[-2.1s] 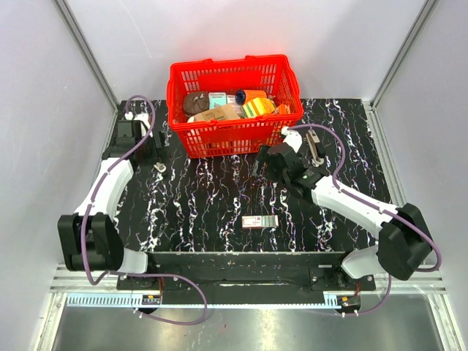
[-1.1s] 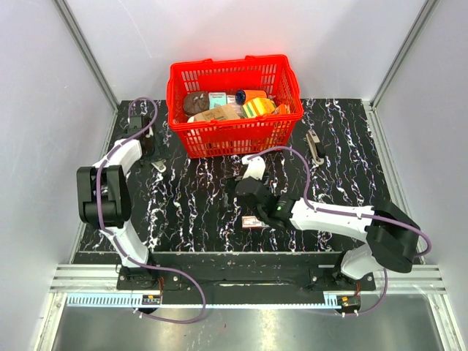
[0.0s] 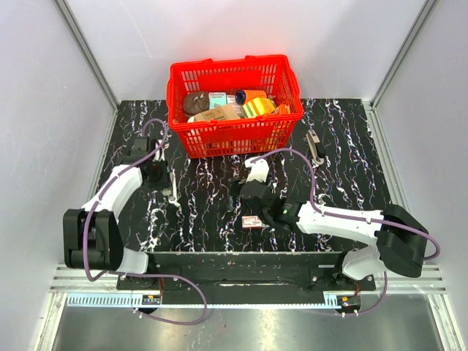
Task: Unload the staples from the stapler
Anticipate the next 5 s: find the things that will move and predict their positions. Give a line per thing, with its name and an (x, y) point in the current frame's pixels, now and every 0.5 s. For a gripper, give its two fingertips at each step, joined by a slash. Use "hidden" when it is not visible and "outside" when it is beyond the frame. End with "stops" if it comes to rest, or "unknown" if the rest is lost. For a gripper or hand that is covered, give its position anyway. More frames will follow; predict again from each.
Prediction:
beige stapler: (171, 189) (179, 194) (179, 194) (179, 194) (179, 194) (180, 194) (184, 193) (187, 187) (180, 179) (175, 179) (173, 181)
left gripper: (173, 185)/(163, 187) (183, 192)/(172, 194) (164, 186)/(153, 189) (145, 180)/(133, 184) (142, 183)/(130, 186) (141, 184)/(130, 188) (147, 189)/(136, 192) (161, 195)/(147, 200) (168, 198)/(155, 206) (169, 197)/(159, 208) (169, 195)/(160, 206)
right gripper: (230, 208)/(244, 211) (227, 205)/(241, 208) (200, 202)/(214, 204) (172, 198)/(187, 200) (166, 202)/(183, 202) (172, 202)/(185, 202) (178, 200)/(190, 200) (184, 191)/(193, 194) (182, 181)/(188, 189) (179, 179)/(185, 188) (178, 181)/(185, 190)

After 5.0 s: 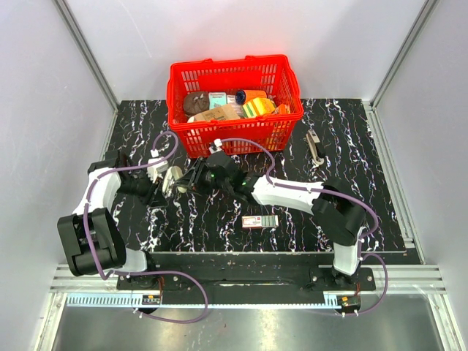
beige stapler: (173, 181) (175, 184) (184, 190) (189, 194) (188, 194) (186, 191) (198, 196) (211, 203) (206, 201) (197, 196) (192, 199)
left gripper: (169, 195)/(160, 206) (167, 195)/(160, 205) (178, 188)/(175, 199) (183, 183)/(182, 194) (178, 181)/(177, 190) (171, 176)/(169, 184) (170, 182)/(169, 192) (170, 191)/(170, 201) (177, 171)/(175, 183) (188, 187)/(182, 198) (189, 192)/(182, 203)
right gripper: (178, 181)/(185, 190) (180, 189)/(187, 197) (190, 197)/(198, 203) (196, 202)/(205, 208) (196, 205)/(206, 210) (195, 204)/(205, 209) (205, 209)/(216, 212) (217, 215)/(228, 217) (212, 212)/(222, 213) (202, 207)/(212, 209) (199, 205)/(209, 207)

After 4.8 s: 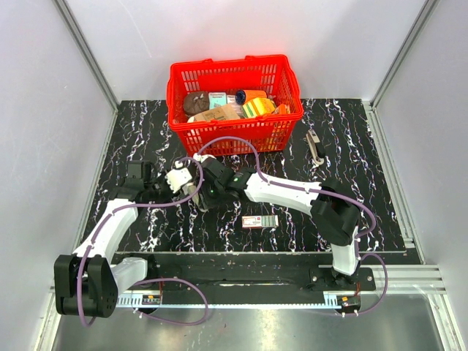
beige stapler: (195, 195) (188, 203) (185, 203) (182, 209) (183, 209) (183, 212) (178, 214) (175, 198) (175, 174) (178, 178) (180, 181)
left gripper: (190, 189)/(184, 200) (187, 196)/(180, 205) (188, 198)/(179, 208) (189, 203)/(179, 211) (190, 203)/(180, 211) (190, 205)/(180, 212) (187, 201)/(178, 209) (180, 185)/(174, 195) (171, 166)/(169, 176) (178, 171)/(173, 181) (181, 174)/(176, 185)
right gripper: (200, 205)/(210, 208) (197, 205)/(208, 207) (197, 205)/(208, 208) (195, 203)/(206, 206) (196, 203)/(207, 207) (196, 206)/(207, 209) (197, 196)/(206, 203) (197, 183)/(206, 198) (202, 193)/(216, 208) (200, 190)/(209, 208) (193, 189)/(199, 207)

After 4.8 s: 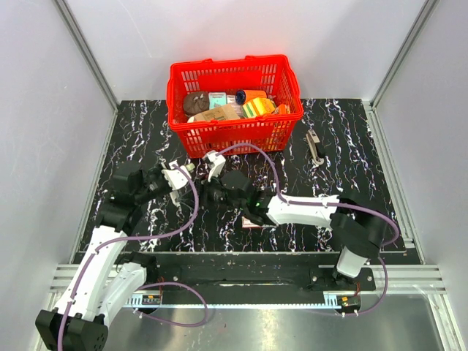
beige stapler: (180, 181) (180, 181) (180, 181) (180, 181) (177, 191) (174, 196) (174, 194) (174, 191) (173, 191) hidden hidden
left gripper: (181, 174)/(176, 185) (181, 174)/(176, 185) (181, 174)/(176, 185) (181, 174)/(176, 185) (178, 182)/(172, 191) (176, 185)/(169, 193) (175, 184)/(168, 192) (175, 180)/(166, 188) stops
right gripper: (195, 187)/(201, 207) (188, 192)/(194, 206) (185, 194)/(191, 206) (185, 194)/(191, 205) (187, 195)/(193, 207) (190, 198)/(197, 210) (191, 201)/(198, 213) (196, 203)/(205, 216) (204, 200)/(213, 214) (215, 194)/(222, 208) (233, 180)/(241, 193)

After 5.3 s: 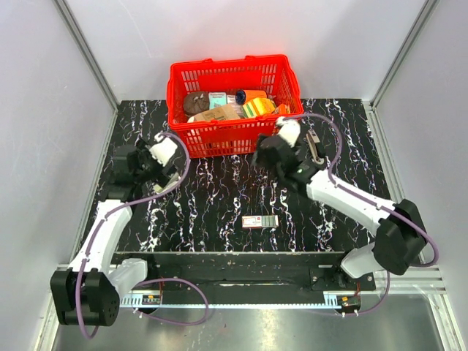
black and beige stapler: (315, 147) (315, 147) (315, 147) (315, 146) (303, 156) (279, 177) (253, 176) (240, 172) (238, 170) stops
left gripper: (175, 172)/(163, 186) (169, 170)/(157, 182) (171, 176)/(159, 189) (171, 180)/(159, 191) (186, 182)/(174, 193) (215, 183)/(203, 195) (228, 187)/(215, 201) (234, 190)/(220, 204) (236, 188)/(220, 202) (233, 184)/(218, 198) (230, 178)/(218, 188)
right gripper: (254, 162)/(265, 171) (304, 146)/(318, 149) (309, 145)/(322, 147) (310, 144)/(321, 145) (300, 157)/(308, 159) (278, 182)/(285, 188) (252, 184)/(259, 194) (240, 182)/(247, 194) (235, 183)/(244, 195) stops

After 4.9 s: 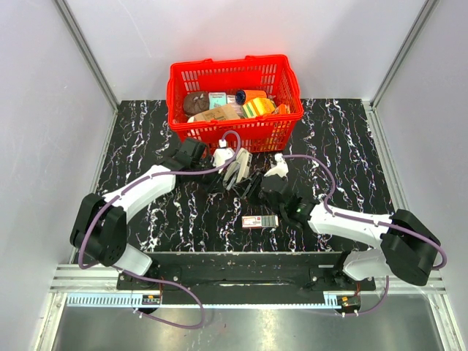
black and beige stapler: (238, 169) (242, 170) (246, 178) (251, 171) (254, 153) hidden hidden hidden hidden hidden hidden
left gripper: (230, 180)/(216, 192) (231, 175)/(223, 184) (235, 171)/(231, 181) (243, 161)/(240, 172) (253, 173)/(243, 187) (238, 179)/(225, 192) (223, 184)/(207, 197) (214, 184)/(198, 197) (211, 186)/(194, 199) (209, 189)/(193, 202) (212, 171)/(195, 186)
right gripper: (233, 186)/(244, 197) (244, 188)/(253, 199) (262, 194)/(268, 208) (262, 191)/(270, 204) (265, 176)/(272, 189) (271, 170)/(278, 181) (276, 165)/(283, 173) (276, 165)/(285, 168) (268, 169)/(278, 175) (267, 176)/(277, 183) (251, 183)/(264, 189)

